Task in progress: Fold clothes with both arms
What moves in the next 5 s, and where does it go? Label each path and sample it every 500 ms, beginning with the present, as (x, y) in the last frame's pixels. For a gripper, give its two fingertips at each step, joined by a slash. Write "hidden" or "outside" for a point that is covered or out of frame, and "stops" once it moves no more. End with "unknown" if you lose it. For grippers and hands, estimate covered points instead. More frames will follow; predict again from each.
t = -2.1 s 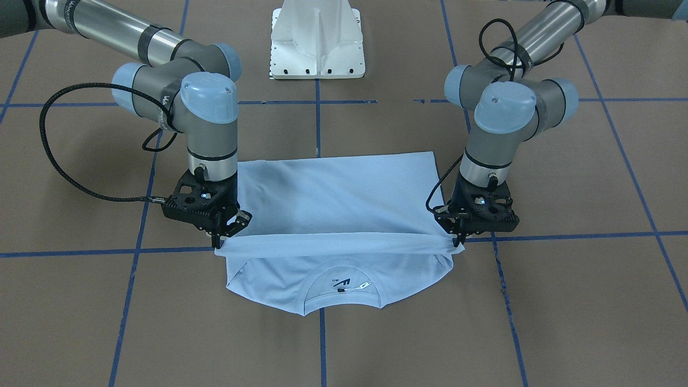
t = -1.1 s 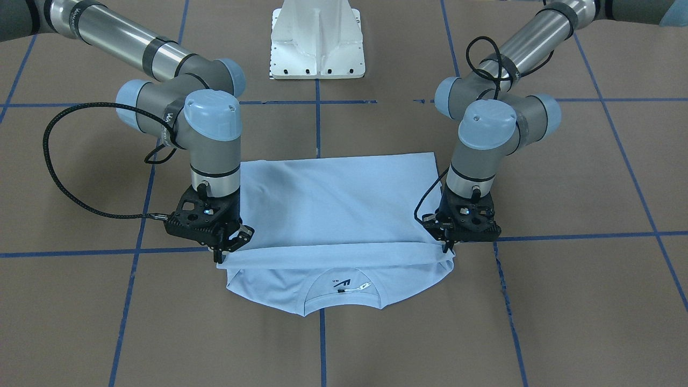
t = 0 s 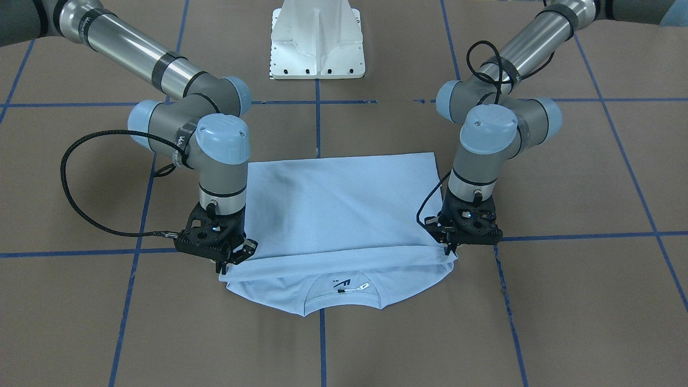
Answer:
light blue T-shirt: (337, 229) (337, 229) (337, 229) (337, 229) (337, 229) (337, 229) (337, 229) (349, 233) (368, 240) (389, 260) (407, 274)
robot's left gripper: (450, 252)/(448, 252) (458, 251)/(436, 248) (473, 205)/(433, 196) (460, 164)/(427, 157) (445, 161)/(422, 159) (436, 159)/(419, 156) (421, 155)/(419, 154) (429, 160)/(429, 160) (478, 196)/(478, 196) (513, 268)/(513, 268) (541, 336)/(541, 335)
robot's right gripper: (224, 271)/(222, 271) (239, 271)/(207, 267) (232, 252)/(187, 250) (232, 247)/(187, 246) stops

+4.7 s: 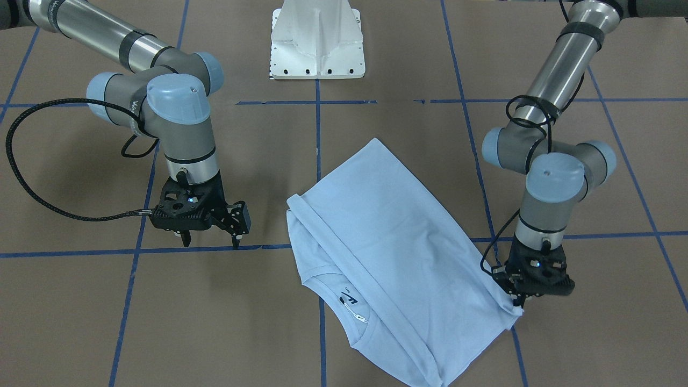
light blue T-shirt: (397, 267) (412, 278) (427, 290) (430, 292) (430, 292) (430, 292) (430, 292) (430, 292) (429, 292) (399, 271) (367, 244)
robot's left gripper: (517, 299)/(516, 299) (557, 343)/(556, 343) (575, 335)/(556, 331) (550, 290)/(506, 279) (515, 266)/(474, 255) stops
robot's right gripper: (235, 246)/(191, 244) (237, 243)/(193, 242) (257, 234)/(215, 231) (306, 236)/(273, 224) (339, 238)/(313, 225) (339, 238)/(316, 227) (337, 234)/(319, 226) (335, 232)/(320, 226) (328, 229)/(328, 229) (316, 211)/(316, 211) (273, 158)/(273, 158)

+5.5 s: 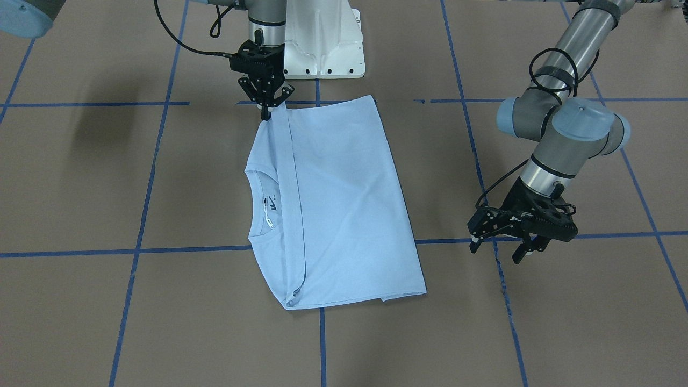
light blue T-shirt: (332, 206) (331, 205) (331, 203) (330, 201) (330, 201) (330, 201) (330, 201) (330, 201) (330, 201) (323, 195) (316, 190)
robot's right gripper: (266, 121)/(266, 121) (274, 114)/(262, 112) (290, 109)/(256, 108) (289, 104)/(268, 106) (284, 105)/(274, 107) (283, 105)/(274, 106) (279, 105)/(279, 106) (277, 109)/(277, 109) (251, 114)/(251, 114) (248, 99)/(248, 99) (259, 107)/(245, 105)

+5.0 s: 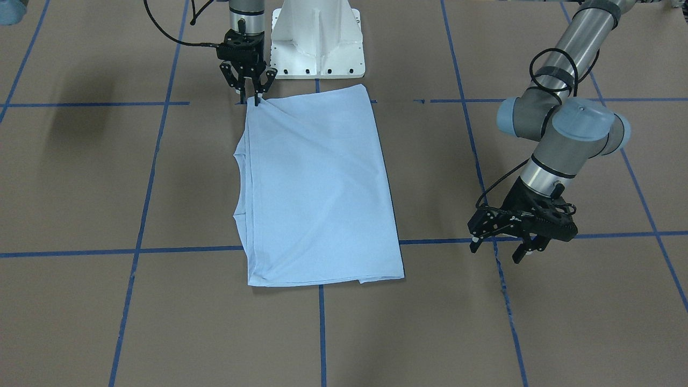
robot's left gripper: (513, 261)/(473, 251) (502, 252)/(463, 242) (459, 174)/(424, 163) (405, 113)/(375, 107) (382, 103)/(361, 103) (373, 100)/(354, 100) (371, 94)/(351, 94) (369, 94)/(350, 94) (365, 95)/(351, 95) (358, 96)/(355, 96) (357, 95)/(355, 95)
robot's right gripper: (256, 105)/(245, 104) (279, 113)/(246, 113) (275, 119)/(243, 121) (269, 125)/(237, 126) (267, 128)/(236, 128) (266, 130)/(235, 129) (266, 130)/(235, 130) (266, 130)/(235, 130) (266, 130)/(235, 130) (265, 134)/(235, 132) (261, 133)/(237, 126)

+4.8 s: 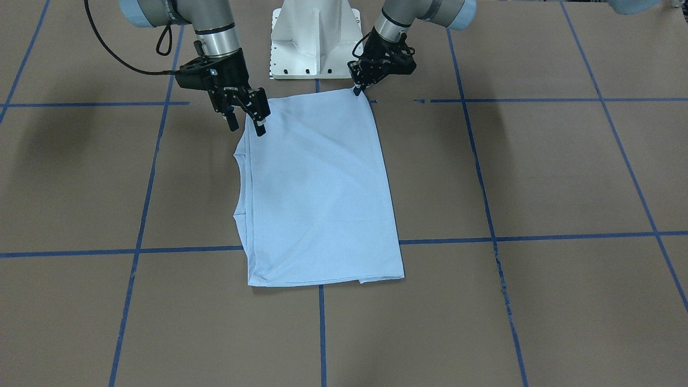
robot's left gripper: (357, 95)/(356, 95) (355, 95)/(354, 95) (353, 94)/(352, 94) (353, 94)/(352, 94) (353, 94)/(352, 94) (353, 94)/(352, 94) (352, 91)/(351, 91) (356, 56)/(354, 56) (366, 51)/(365, 51) (379, 107)/(378, 107) (386, 158)/(384, 158)
robot's right gripper: (262, 135)/(236, 131) (260, 127)/(236, 118) (263, 121)/(241, 113) (262, 121)/(244, 114) (266, 123)/(249, 116) (261, 121)/(255, 119) (260, 117)/(259, 117) (261, 92)/(261, 92) (257, 86)/(256, 86) (257, 132)/(256, 132) (265, 182)/(264, 181)

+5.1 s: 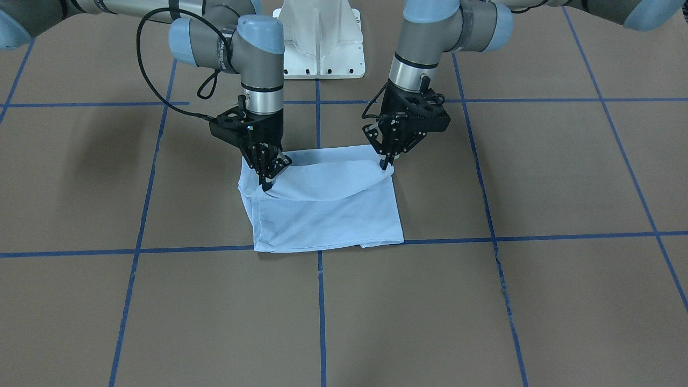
light blue T-shirt: (321, 200) (322, 201) (322, 203) (323, 204) (323, 204) (321, 206) (319, 207) (318, 209) (316, 210) stops
robot's left gripper: (386, 166)/(384, 166) (393, 199)/(391, 199) (396, 211)/(394, 211) (406, 208)/(385, 207) (415, 203)/(378, 202) stops
robot's right gripper: (266, 189)/(265, 189) (272, 217)/(271, 216) (273, 224)/(267, 222) (290, 218)/(260, 212) (312, 187)/(275, 187) (306, 192)/(270, 193) (294, 213)/(256, 212) (293, 223)/(254, 222) (294, 247)/(253, 244) (279, 293)/(236, 290) (303, 271)/(260, 271)

